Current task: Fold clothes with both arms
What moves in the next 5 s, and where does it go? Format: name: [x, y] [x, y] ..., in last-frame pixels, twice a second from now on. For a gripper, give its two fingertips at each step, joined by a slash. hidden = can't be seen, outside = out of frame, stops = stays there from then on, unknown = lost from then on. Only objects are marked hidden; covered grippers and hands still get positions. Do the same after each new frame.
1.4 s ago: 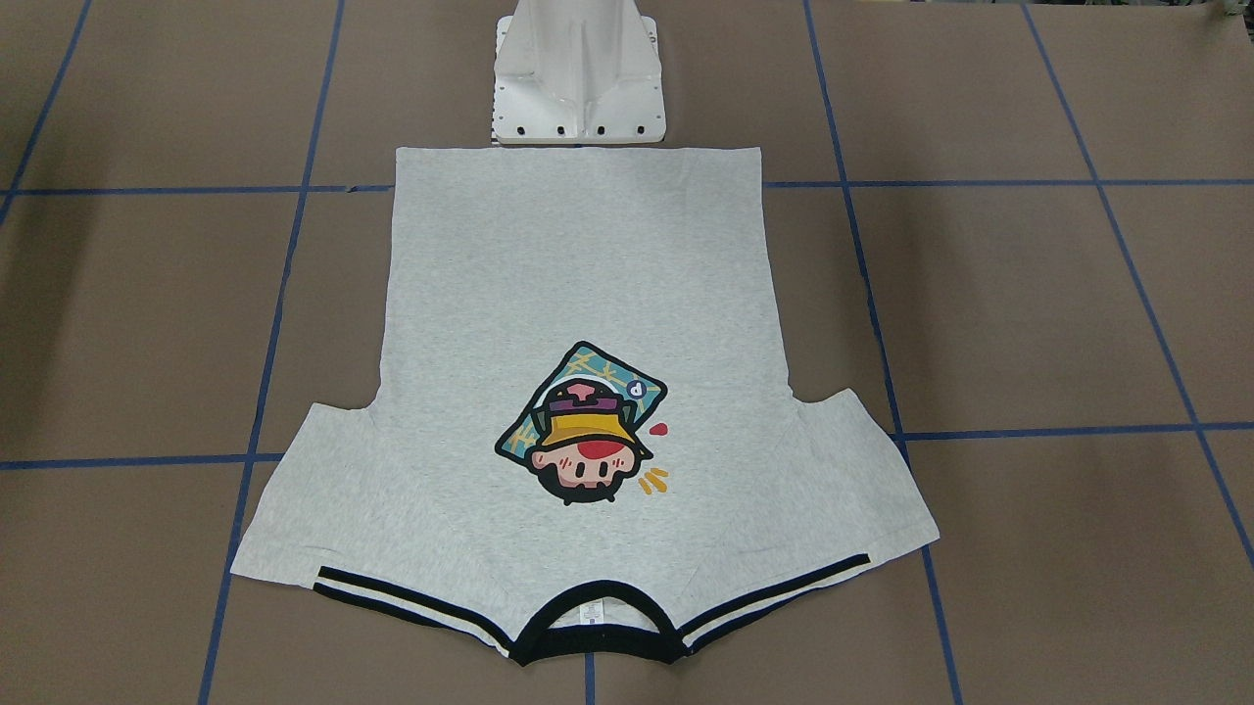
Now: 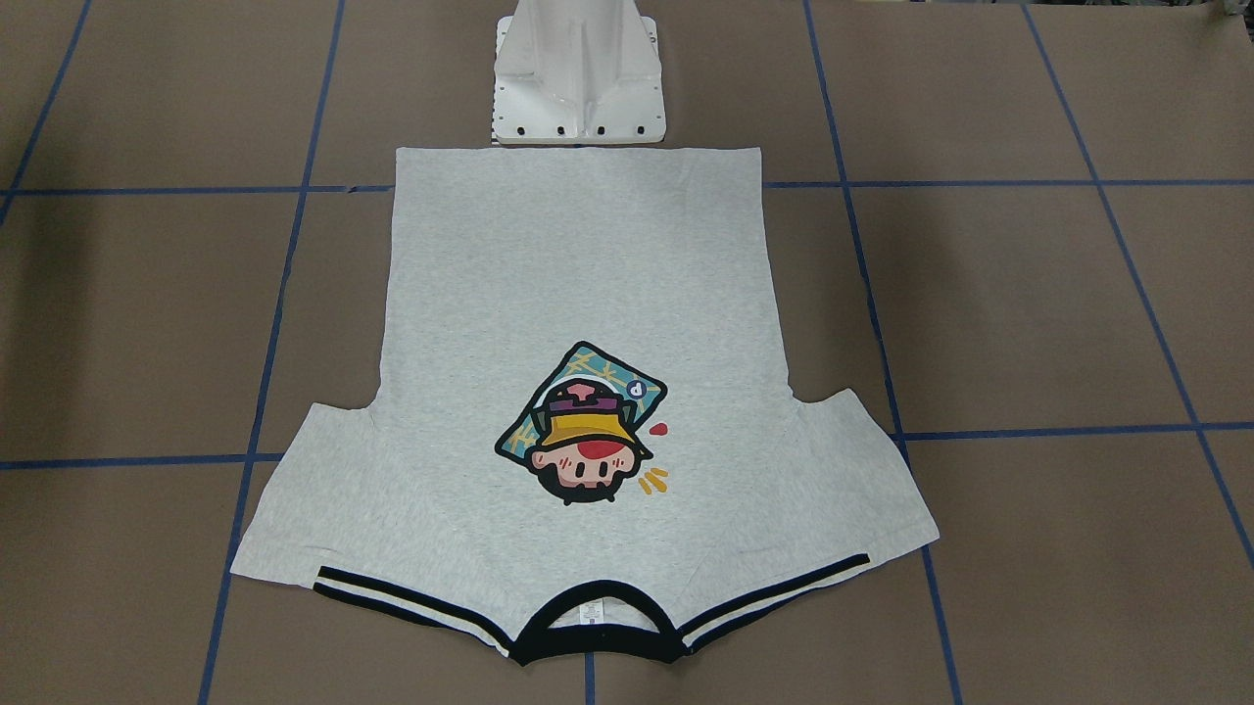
grey cartoon-print T-shirt: [584, 411] [584, 411] [584, 411] [584, 411] [584, 411] [584, 411] [585, 411] [587, 411] [597, 408] [606, 404] [615, 401]
robot's right gripper: outside [6, 407]/outside [153, 504]/[70, 524] [257, 539]/[177, 552] [271, 554]/[201, 563] [274, 558]/[216, 565] [269, 558]/[240, 562] [277, 563]/[274, 563] [324, 543]/[321, 543] [486, 468]/[483, 468] [529, 497]/[527, 497]

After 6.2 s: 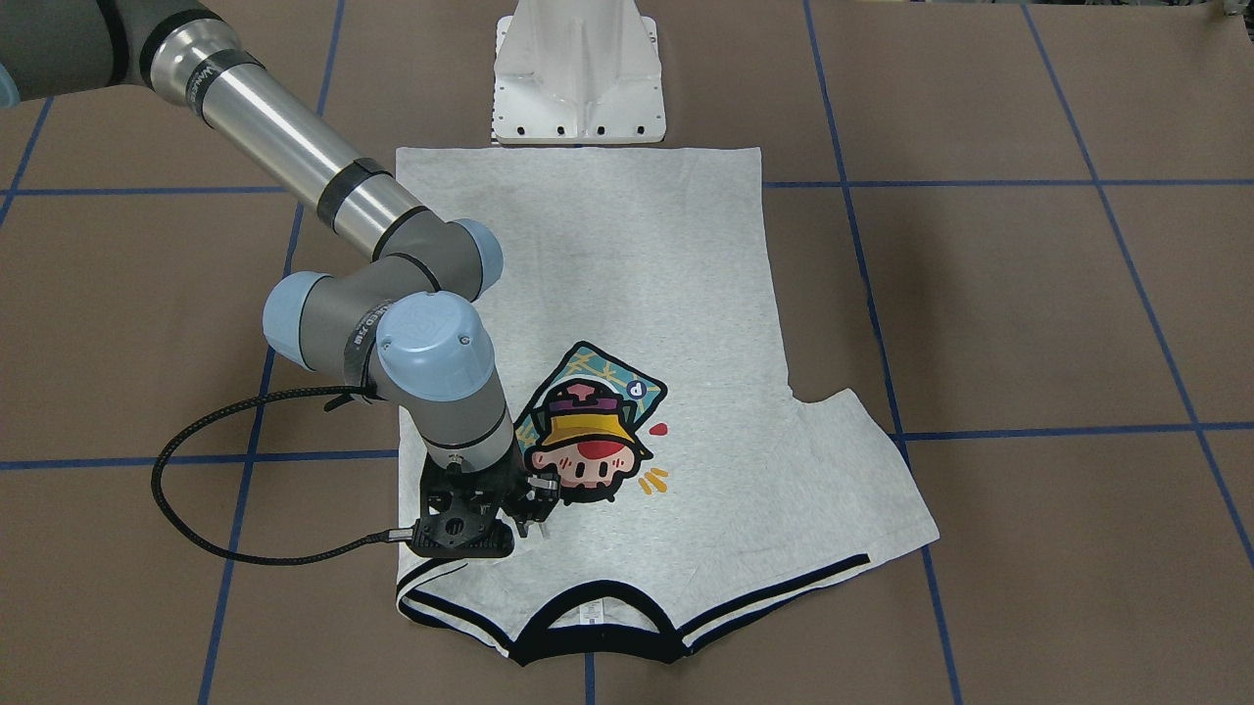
robot's left gripper: outside outside outside/[1249, 402] [1110, 473]/[1043, 471] [975, 495]/[910, 495] [955, 503]/[900, 503] [961, 526]/[907, 524] [960, 532]/[909, 531] [955, 533]/[912, 531] [949, 531]/[908, 529] [941, 531]/[909, 530]
robot's right gripper: [522, 532]/[498, 532] [540, 535]/[465, 535] [495, 525]/[408, 519] [375, 468]/[276, 466] [278, 447]/[177, 452] stops

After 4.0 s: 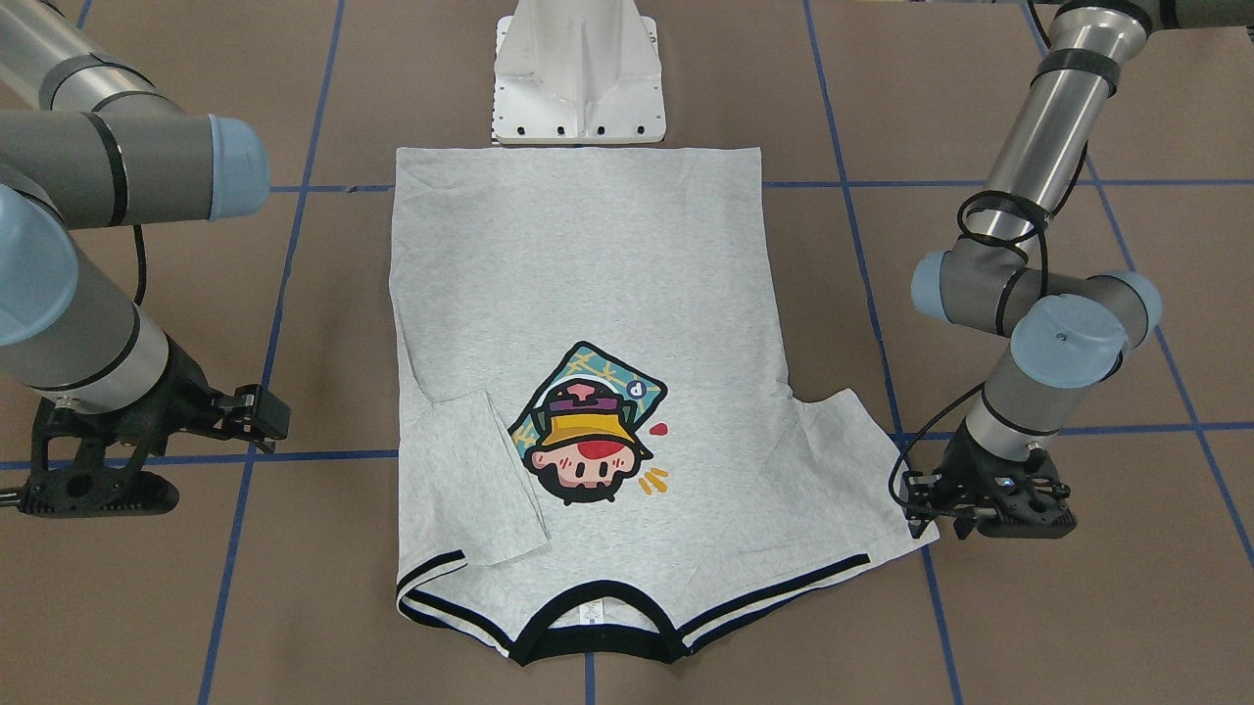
grey cartoon-print T-shirt: [615, 401] [615, 401] [615, 401] [615, 401] [608, 400] [598, 397] stops
robot's left gripper: [955, 533]/[912, 531] [949, 531]/[908, 529] [941, 531]/[909, 530] [920, 535]/[914, 534] [898, 530]/[895, 530] [786, 501]/[783, 502] [697, 504]/[694, 505] [682, 529]/[679, 530] [689, 531]/[665, 536] [733, 520]/[663, 527] [808, 445]/[739, 442]
robot's right gripper: [272, 445]/[172, 449] [271, 446]/[171, 449] [271, 446]/[171, 449] [270, 445]/[171, 449] [267, 446]/[168, 449] [264, 445]/[165, 448] [253, 449]/[155, 452] [247, 449]/[151, 452] [246, 449]/[151, 452] [248, 447]/[153, 451] [297, 373]/[215, 380]

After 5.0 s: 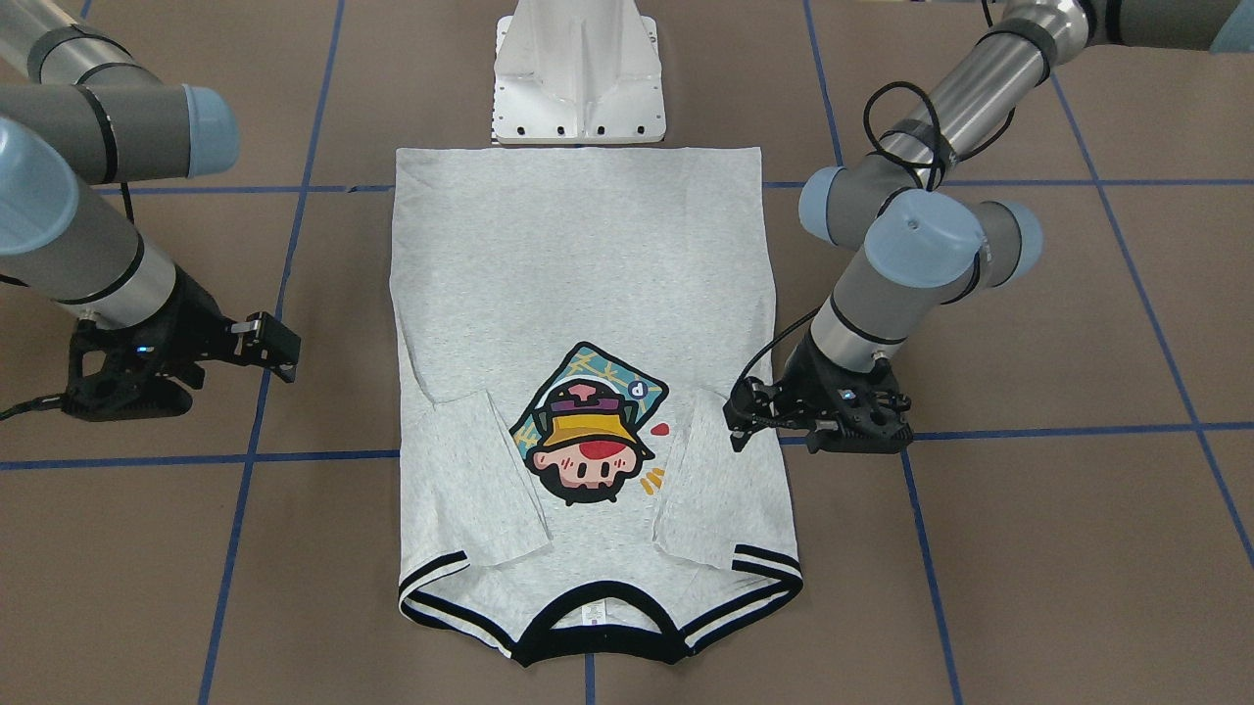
robot's left gripper: [803, 452]/[734, 450] [893, 334]/[828, 325] [901, 235]/[846, 224] [831, 195]/[781, 187] [817, 191]/[768, 181] stops
robot's right gripper: [290, 380]/[206, 387] [378, 274]/[308, 281] [453, 177]/[392, 181] [456, 155]/[399, 157] [439, 158]/[385, 158] [437, 158]/[388, 157] [436, 156]/[390, 155] [433, 159]/[388, 158] [430, 163]/[387, 161] [428, 165]/[388, 163] [418, 166]/[401, 166]

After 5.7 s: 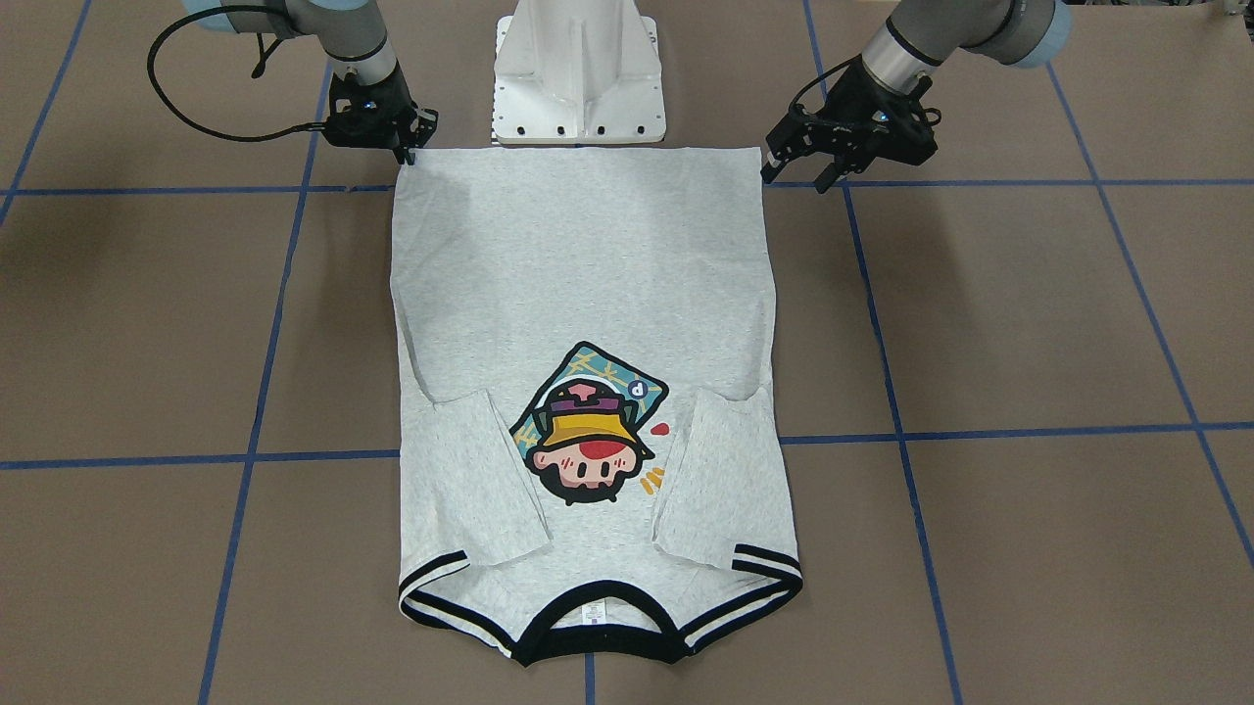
robot's left gripper: [814, 192]/[764, 182] [809, 187]/[759, 178] [765, 140]/[719, 140] [756, 132]/[709, 139] [765, 150]/[716, 156] [765, 155]/[721, 160] [761, 156]/[726, 161] [756, 158]/[729, 161] [752, 158]/[731, 161] [741, 159]/[739, 159] [732, 145]/[730, 145]

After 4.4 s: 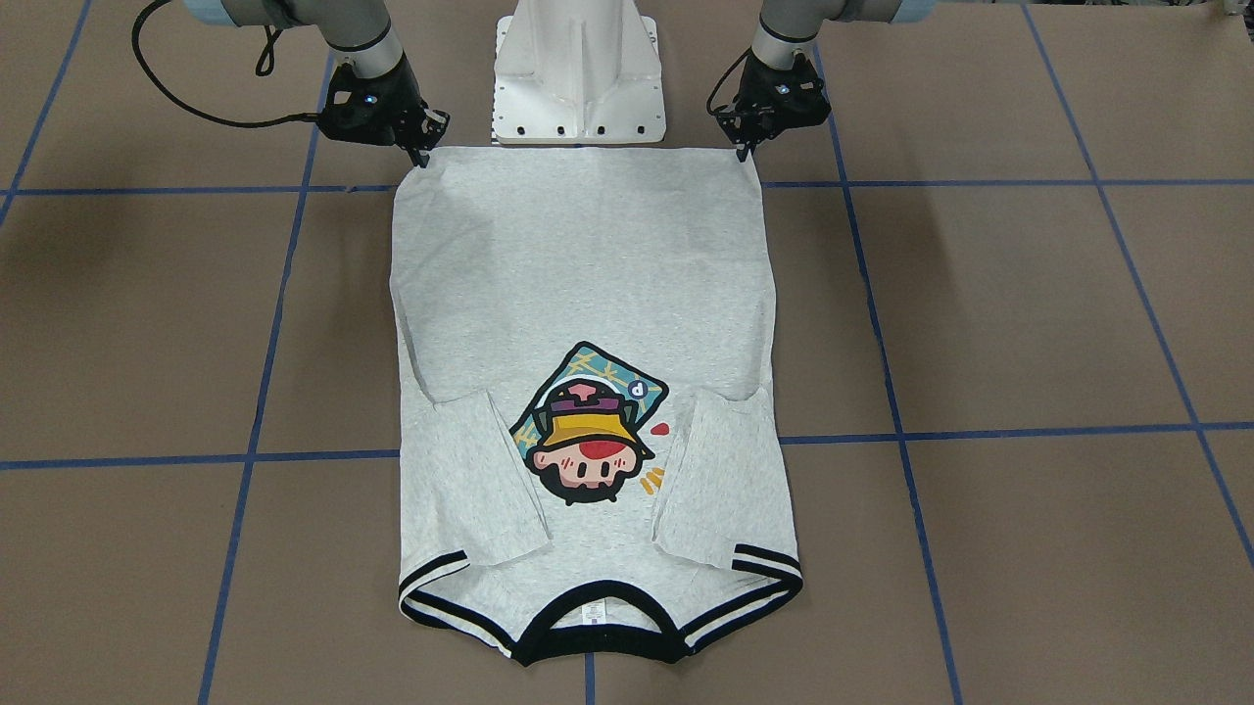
grey cartoon-print T-shirt: [590, 396] [590, 393] [588, 378] [584, 338] [582, 311] [582, 300] [586, 325] [591, 360] [592, 372] stops
robot's left gripper: [742, 160]/[740, 160] [734, 148]/[731, 149] [726, 121]/[724, 121] [722, 75]/[719, 75] [724, 29]/[721, 29] [718, 33]/[715, 33] [746, 97]/[743, 96] [777, 185]/[774, 184] [800, 257]/[798, 257] [830, 296]/[827, 297] [825, 307]/[822, 307]
robot's right gripper: [426, 166]/[424, 166] [428, 157]/[426, 157] [418, 116]/[416, 116] [400, 73]/[398, 73] [383, 31]/[382, 31] [378, 55]/[376, 56] [370, 139]/[368, 139] [376, 245]/[375, 245] [372, 294]/[371, 294] [356, 315]/[354, 314] [370, 327]/[368, 327]

